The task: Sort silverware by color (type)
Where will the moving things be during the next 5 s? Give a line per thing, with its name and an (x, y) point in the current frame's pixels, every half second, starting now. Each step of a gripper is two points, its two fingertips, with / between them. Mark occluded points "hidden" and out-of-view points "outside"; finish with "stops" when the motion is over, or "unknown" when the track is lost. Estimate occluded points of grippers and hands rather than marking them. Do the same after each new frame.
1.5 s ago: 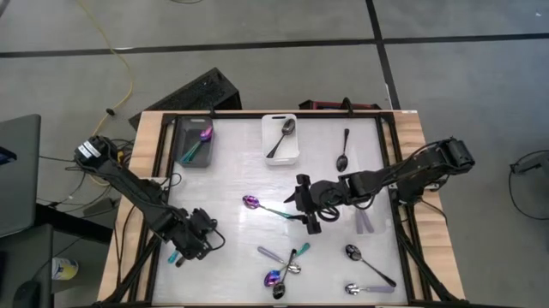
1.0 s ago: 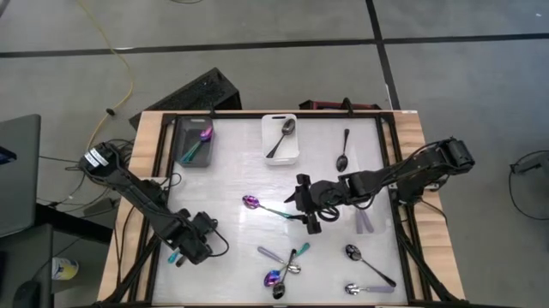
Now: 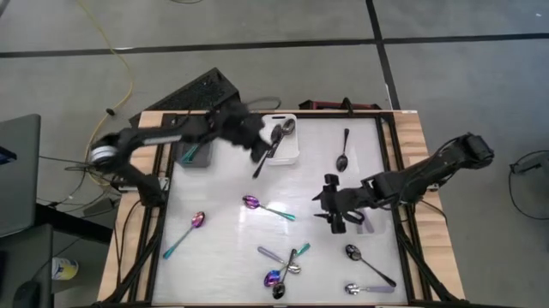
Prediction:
black spoon: (268, 150) (272, 146) (276, 142) (280, 139) stops
robot's left gripper: (273, 148)/(273, 148) (289, 130)/(289, 130) (284, 128)/(284, 128) (283, 125)/(285, 128) (274, 132)/(277, 136) (263, 162)/(264, 168) (249, 196)/(248, 203) (246, 221)/(243, 228) (244, 226)/(240, 233) stops
robot's right gripper: (314, 215)/(312, 200) (314, 212)/(313, 197) (315, 210)/(314, 195) (314, 205)/(313, 190) (314, 205)/(313, 190) (315, 216)/(316, 201) (318, 252)/(318, 237) (325, 280)/(327, 265) (371, 296)/(373, 280) (370, 294)/(371, 278) (367, 286)/(367, 284)

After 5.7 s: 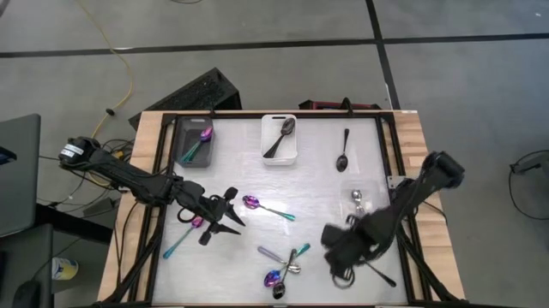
black spoon: (369, 264) (369, 264) (369, 264) (369, 264) (369, 264) (369, 264) (369, 264) (369, 265) (363, 268) (339, 257) (301, 206)
robot's right gripper: (339, 253)/(340, 250) (357, 204)/(359, 202) (359, 206)/(361, 204) (357, 208)/(364, 203) (351, 212)/(359, 205) (340, 271)/(345, 261) (358, 275)/(363, 264) (364, 272)/(370, 262) (366, 268)/(367, 267) (340, 262)/(340, 262) (296, 211)/(296, 210)

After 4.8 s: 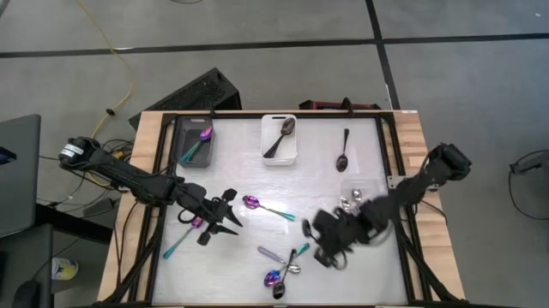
black spoon: (317, 242) (275, 152) (275, 142) (275, 132) (275, 133) stops
robot's left gripper: (242, 227)/(239, 234) (241, 227)/(237, 233) (240, 226)/(236, 233) (238, 228)/(234, 235) (238, 228)/(234, 235) (238, 228)/(234, 235) (239, 227)/(235, 233) (249, 207)/(247, 214) (250, 201)/(248, 207) stops
robot's right gripper: (316, 241)/(316, 240) (273, 155)/(274, 155) (275, 132)/(276, 132) (279, 123)/(280, 123) (278, 123)/(281, 125) (276, 119)/(282, 121) (280, 113)/(284, 114) (277, 113)/(278, 113) stops

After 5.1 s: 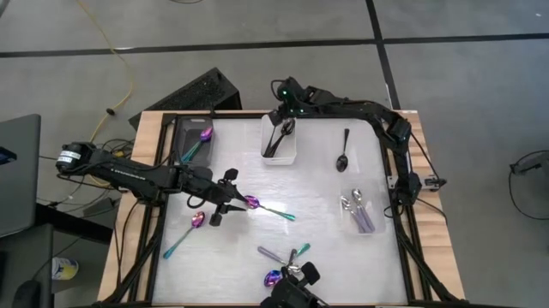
robot's left gripper: (249, 202)/(247, 209) (249, 202)/(247, 209) (249, 202)/(247, 209) (249, 202)/(247, 209) (249, 200)/(247, 207) (249, 200)/(247, 206) (250, 195)/(248, 202) (246, 202)/(244, 208) (248, 197)/(247, 203) (249, 196)/(249, 202) (222, 215)/(225, 220)
robot's right gripper: (279, 112)/(280, 112) (279, 112)/(279, 112) (282, 117)/(282, 117) (273, 111)/(273, 111) (282, 118)/(282, 118) (288, 116)/(288, 116) (335, 138)/(336, 137) (338, 153)/(346, 151) (316, 159)/(325, 151) (299, 195)/(302, 182) (296, 191)/(299, 178)

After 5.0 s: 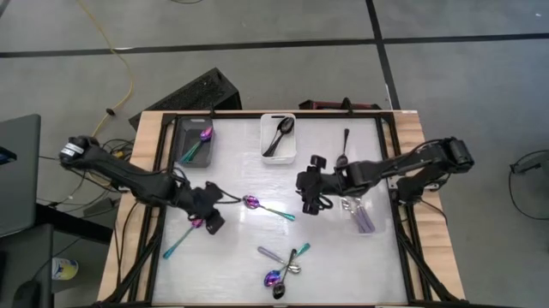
iridescent spoon: (185, 234) (185, 234) (185, 234) (185, 233) (184, 233) (192, 186) (199, 139) (198, 140) (194, 144) (196, 148) (196, 148)
robot's left gripper: (222, 215)/(225, 220) (196, 227)/(200, 231) (188, 229)/(192, 233) (187, 231)/(191, 234) (189, 230)/(189, 230) (204, 168)/(204, 168) (203, 133)/(203, 133) (203, 138)/(203, 138) (194, 140)/(194, 140) (194, 140)/(198, 142) (202, 132)/(207, 136)
robot's right gripper: (296, 191)/(299, 178) (294, 190)/(297, 177) (293, 190)/(295, 177) (292, 189)/(294, 176) (296, 188)/(299, 175) (302, 199)/(303, 186) (306, 196)/(306, 182) (310, 193)/(311, 180) (314, 194)/(315, 181) (316, 194)/(317, 181) (313, 201)/(315, 188)

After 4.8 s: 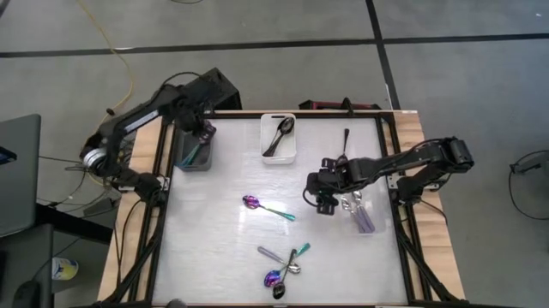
black spoon: (284, 275) (284, 275) (284, 275) (284, 275) (284, 275) (284, 277) (285, 278) (285, 280) (282, 261) (281, 240) (274, 219)
iridescent spoon: (285, 266) (285, 266) (285, 266) (285, 266) (285, 266) (285, 266) (285, 267) (286, 267) (285, 252) stops
silver spoon: (280, 260) (280, 260) (280, 260) (280, 260) (280, 260) (280, 260) (280, 260) (280, 260) (280, 250) stops
robot's left gripper: (192, 132)/(198, 135) (232, 172)/(234, 177) (260, 227)/(258, 234) (266, 258)/(264, 265) (259, 257)/(257, 264) (258, 254)/(256, 261) (258, 254)/(257, 261) (257, 255)/(255, 262) (251, 251)/(249, 258) (245, 246)/(243, 254) (258, 227)/(258, 235)
robot's right gripper: (316, 196)/(317, 183) (305, 222)/(305, 208) (295, 244)/(295, 229) (285, 288)/(280, 272) (283, 281)/(277, 268) (289, 280)/(284, 271) (285, 283)/(281, 275) (286, 282)/(281, 275) (283, 262)/(282, 262) (281, 242)/(281, 242) (263, 221)/(263, 220)

